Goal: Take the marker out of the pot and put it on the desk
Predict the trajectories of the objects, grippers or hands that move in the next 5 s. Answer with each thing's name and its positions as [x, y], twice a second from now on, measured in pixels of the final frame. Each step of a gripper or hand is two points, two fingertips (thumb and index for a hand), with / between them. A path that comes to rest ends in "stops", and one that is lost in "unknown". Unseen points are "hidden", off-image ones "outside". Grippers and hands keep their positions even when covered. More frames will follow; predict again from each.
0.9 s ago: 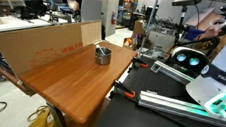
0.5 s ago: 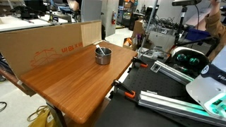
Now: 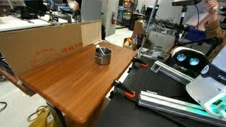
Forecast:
white marker with black cap: [102, 53] [102, 53] [102, 53] [102, 53] [102, 53] [102, 53] [103, 53] [103, 53] [104, 53] [105, 50] [109, 46]
operator's hand: [213, 2]/[207, 2] [210, 16]/[204, 15] [207, 24]/[201, 23] [205, 30]/[198, 30] [203, 33]/[197, 34] [202, 36]/[195, 37] [201, 37]/[195, 38] [201, 37]/[195, 38] [201, 35]/[194, 35] [200, 28]/[193, 28] [197, 28]/[191, 28]
gripper: outside [115, 9]/[104, 9] [114, 28]/[105, 29] [112, 36]/[103, 39] [110, 42]/[102, 45] [107, 46]/[99, 49] [105, 48]/[98, 51] [103, 50]/[100, 51] [102, 51]/[100, 51] [104, 45]/[102, 46] [108, 33]/[106, 33]

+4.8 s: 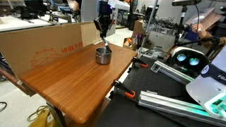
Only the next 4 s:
white marker with black cap: [107, 45] [113, 47] [120, 48] [121, 49] [118, 50] stops
operator's hand: [198, 25]/[192, 25] [195, 32]/[189, 33] [192, 39]/[186, 40] [190, 44]/[184, 45] [190, 47]/[184, 47] [189, 46]/[183, 47] [192, 39]/[185, 40] [195, 30]/[189, 31] [198, 23]/[192, 24]
gripper: [104, 37]/[102, 37] [116, 34]/[114, 34] [122, 42]/[120, 42] [121, 47]/[119, 47] [118, 49]/[116, 49] [117, 49]/[113, 50] [119, 48]/[110, 50] [117, 45]/[108, 46] [115, 29]/[105, 29]

